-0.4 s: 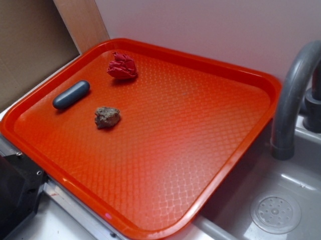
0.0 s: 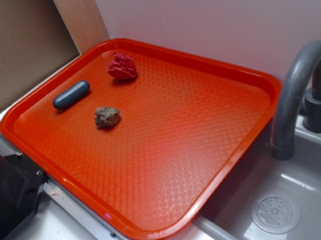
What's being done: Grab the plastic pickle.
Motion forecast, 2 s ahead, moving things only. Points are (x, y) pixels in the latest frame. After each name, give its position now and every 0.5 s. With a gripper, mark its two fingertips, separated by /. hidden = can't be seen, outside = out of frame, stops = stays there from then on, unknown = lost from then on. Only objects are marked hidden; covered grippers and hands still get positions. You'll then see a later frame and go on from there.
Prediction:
robot's right gripper: outside (43, 43)/(57, 51) (59, 57)/(76, 67) (58, 75)/(79, 88) (78, 90)/(91, 100)

